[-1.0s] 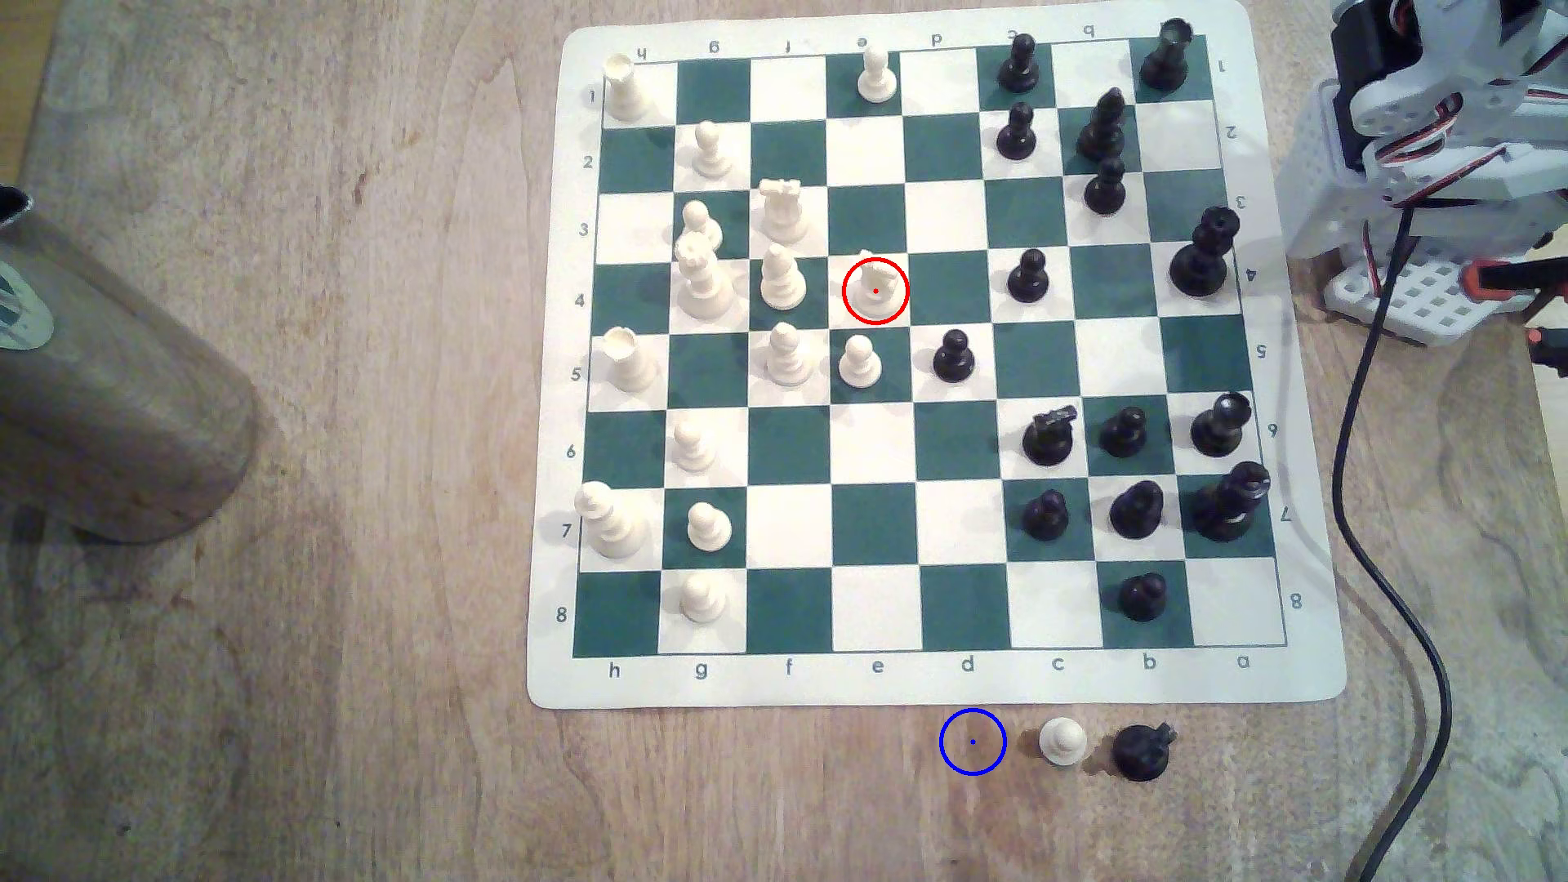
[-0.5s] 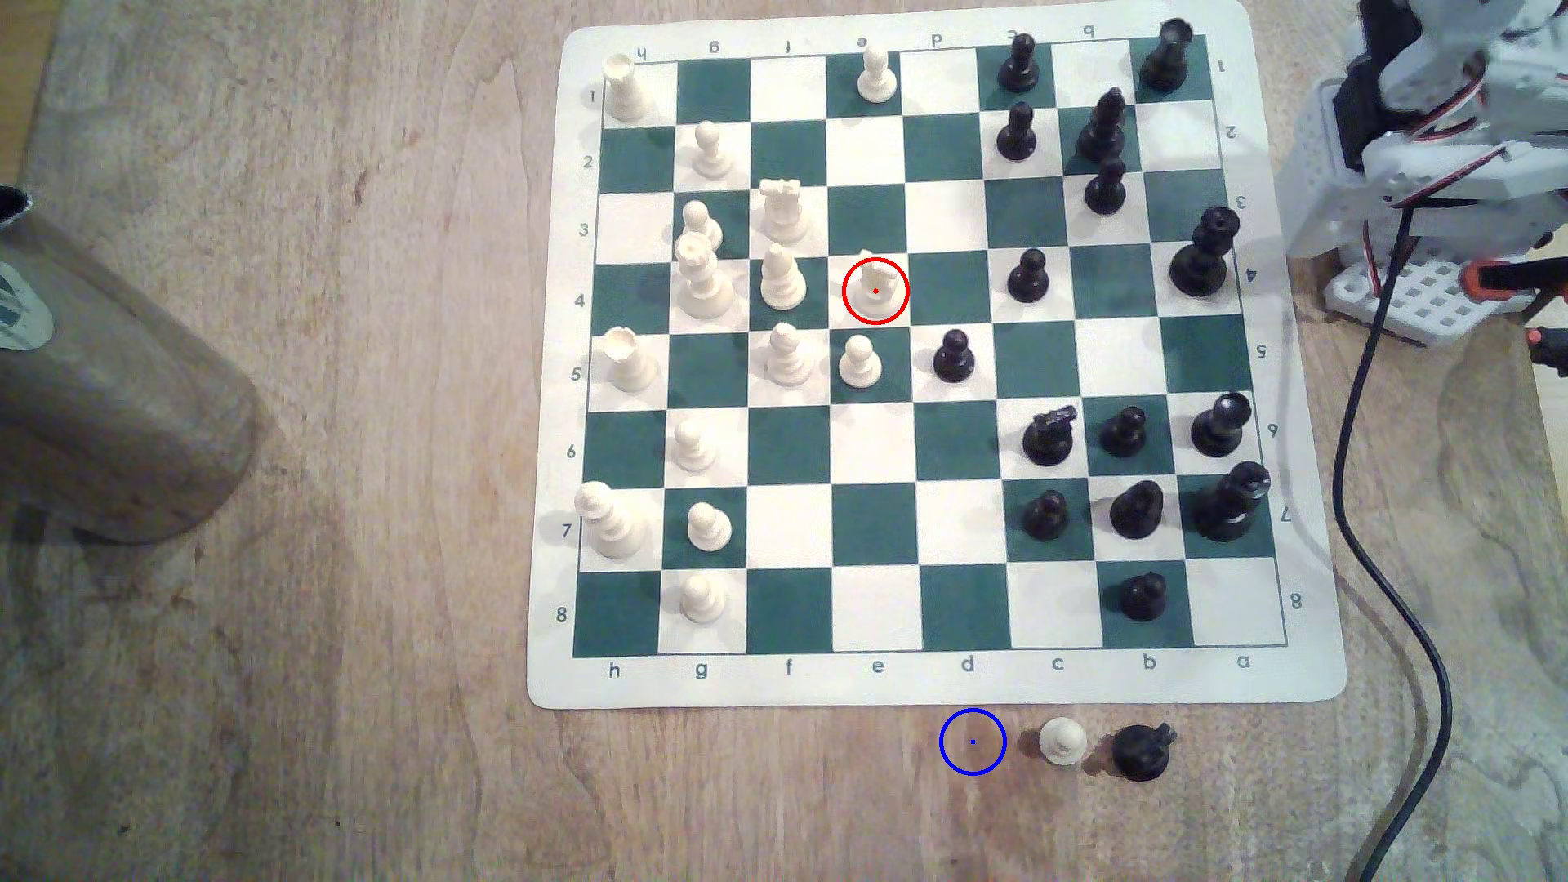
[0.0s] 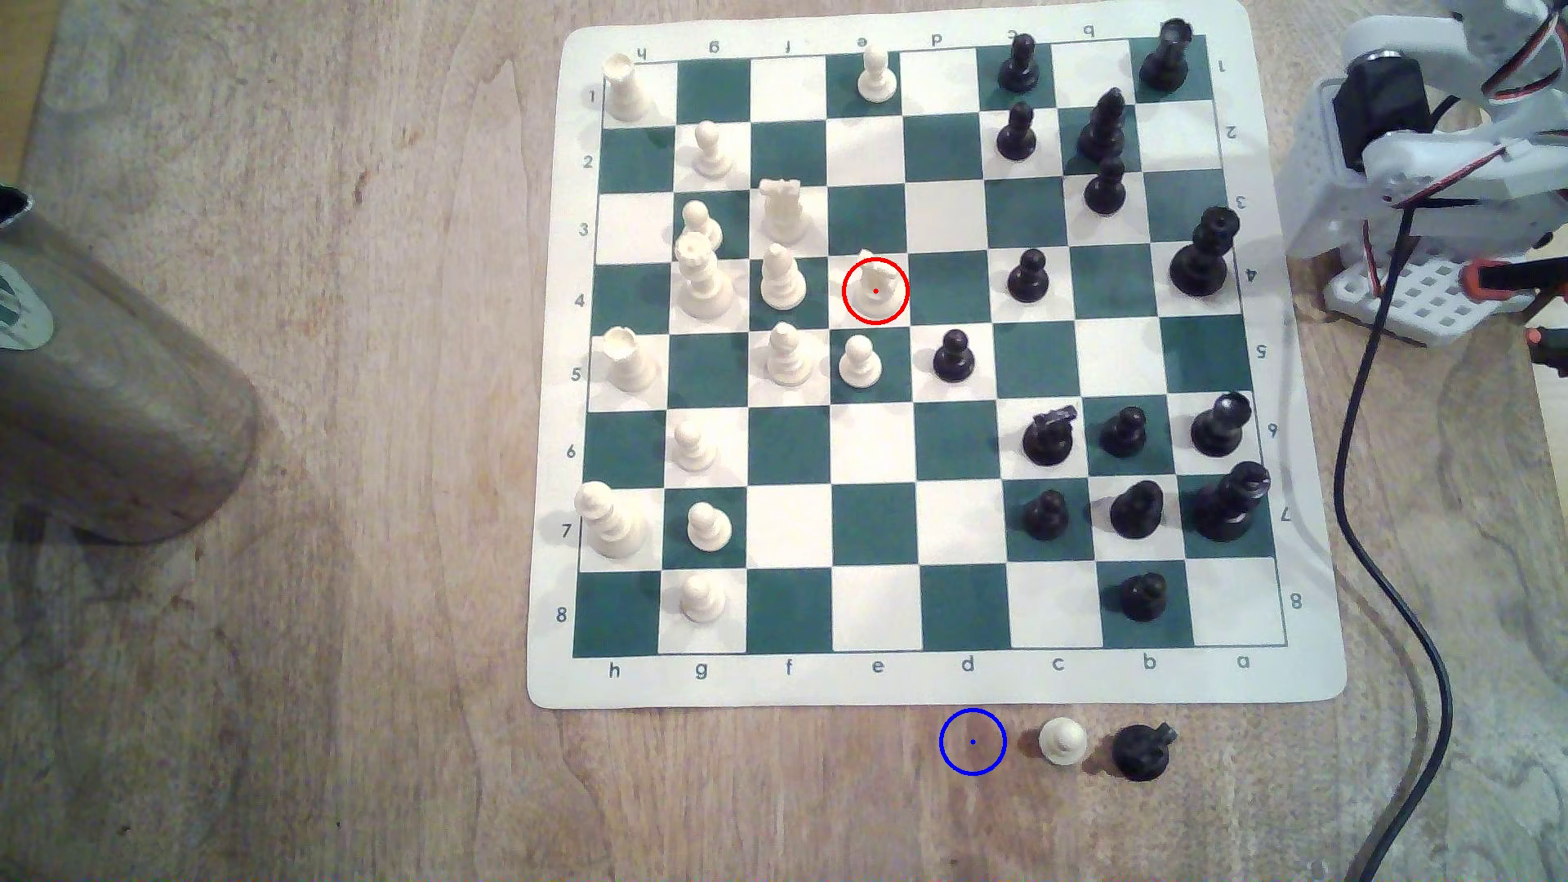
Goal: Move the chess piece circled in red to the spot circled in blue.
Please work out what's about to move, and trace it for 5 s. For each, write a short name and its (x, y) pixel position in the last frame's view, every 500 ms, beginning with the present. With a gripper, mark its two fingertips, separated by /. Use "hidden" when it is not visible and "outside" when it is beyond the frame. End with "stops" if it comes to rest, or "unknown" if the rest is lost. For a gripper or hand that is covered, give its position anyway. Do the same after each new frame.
white chess knight: (872, 284) (872, 284) (872, 284) (872, 284) (872, 284) (872, 284) (872, 284) (879, 255) (888, 218) (927, 430) (981, 610)
gripper: outside outside (941, 79)/(940, 93) (895, 190)/(891, 212) (862, 227)/(855, 258) (868, 260)/(863, 286) (856, 275)/(852, 298) (857, 274)/(856, 280) (873, 179)/(872, 185) (914, 401)/(916, 408) (982, 613)/(987, 619)

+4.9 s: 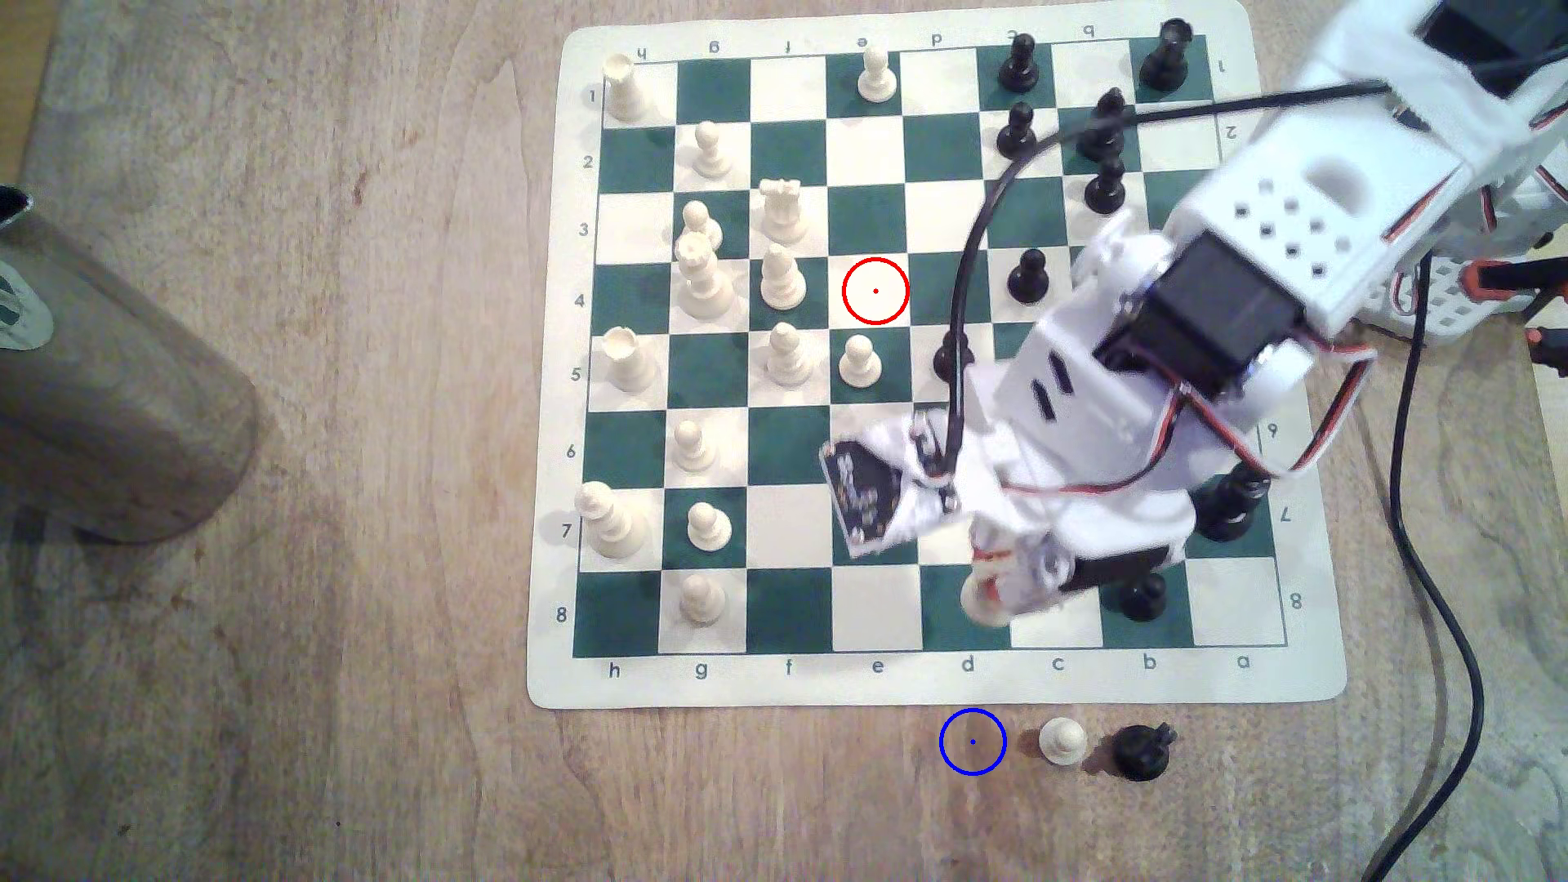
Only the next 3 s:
white chess knight: (987, 595) (956, 669) hidden hidden hidden hidden (970, 740)
gripper: (981, 590)/(985, 597) (951, 670)/(955, 676) (965, 745)/(969, 751) (970, 756)/(975, 762) (963, 748)/(984, 775) (981, 693)/(1029, 755) (949, 582)/(991, 647)

